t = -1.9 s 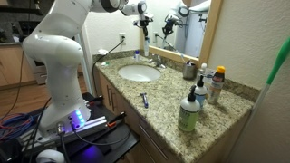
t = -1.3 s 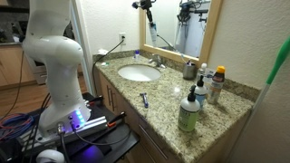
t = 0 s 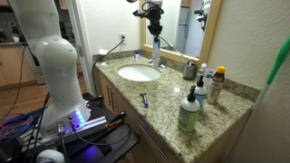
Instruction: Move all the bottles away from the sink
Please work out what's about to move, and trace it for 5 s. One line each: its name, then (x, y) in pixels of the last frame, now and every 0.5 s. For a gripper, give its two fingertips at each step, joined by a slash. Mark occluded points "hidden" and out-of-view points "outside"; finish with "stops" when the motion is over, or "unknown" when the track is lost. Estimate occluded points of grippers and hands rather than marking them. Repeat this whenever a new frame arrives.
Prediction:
white and blue toothpaste tube: (156, 53) (155, 62) (164, 61) (180, 63) (184, 69) (184, 74) (184, 80) (185, 84) (185, 86) (186, 89) (187, 89)
gripper: (157, 41)/(157, 41) (155, 52)/(156, 52) (163, 50)/(163, 50) (187, 48)/(188, 48) (187, 55)/(188, 55) (180, 68)/(180, 68) (176, 65)/(177, 65) (186, 73)/(187, 73) (186, 75)/(186, 75) (188, 78)/(189, 78) (190, 80)/(190, 80)

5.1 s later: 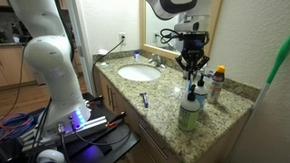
gripper: (189, 80)/(190, 80) (185, 79)/(196, 78) (183, 75)/(201, 71) (184, 72)/(196, 65) (179, 69)/(187, 63) (160, 59)/(164, 54) (147, 54)/(148, 50) (140, 49)/(140, 46) (130, 40)/(128, 37) (131, 40)/(129, 37) (137, 41)/(135, 37)

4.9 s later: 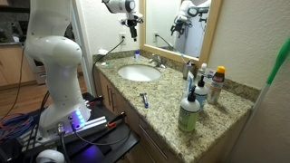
small white bottle with blue cap: (137, 56) (137, 56) (137, 56) (137, 56) (137, 56) (137, 56) (138, 55) (141, 47) (144, 41) (146, 41) (154, 45)
gripper: (136, 41)/(133, 37) (138, 42)/(136, 39) (136, 50)/(134, 47) (138, 51)/(136, 48) (138, 52)/(136, 48) (139, 55)/(137, 51) (138, 55)/(137, 53) (139, 52)/(138, 51) (145, 37)/(144, 37) (146, 38)/(147, 37) (144, 40)/(145, 39)

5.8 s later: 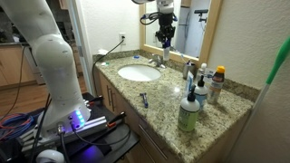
small white bottle with blue cap: (166, 51) (168, 55) (171, 70) (172, 80) (170, 82) (169, 84) (168, 83) (167, 75) (166, 73) (167, 76) (169, 84)
gripper: (165, 48)/(169, 46) (166, 52)/(170, 50) (169, 68)/(175, 67) (169, 77)/(176, 75) (170, 80)/(177, 78) (169, 82)/(176, 81) (166, 81)/(173, 81) (163, 69)/(171, 69) (163, 70)/(171, 69) (164, 70)/(171, 70) (165, 83)/(173, 83)

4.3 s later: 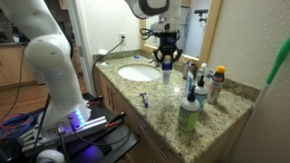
small white bottle with blue cap: (166, 73) (169, 81) (168, 89) (168, 94) (170, 95) stops
gripper: (163, 70)/(171, 69) (166, 78)/(174, 78) (165, 85)/(173, 86) (165, 91)/(173, 91) (166, 91)/(174, 92) (162, 90)/(179, 92) (165, 87)/(183, 88) (164, 82)/(181, 81) (165, 71)/(183, 68) (178, 52)/(197, 46) (181, 53)/(198, 47)

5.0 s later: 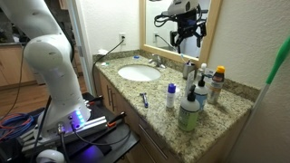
white tube with yellow cap: (207, 83) (207, 83) (207, 83) (207, 83) (207, 83) (207, 83) (207, 83) (206, 83) (207, 74) (208, 51) (195, 38)
gripper: (181, 53)/(198, 47) (195, 50)/(211, 44) (200, 53)/(214, 46) (210, 59)/(224, 53) (203, 66)/(216, 62) (203, 69)/(216, 65) (201, 77)/(214, 74) (205, 77)/(211, 76) (211, 73)/(212, 73) (217, 44)/(217, 44) (187, 30)/(187, 29)

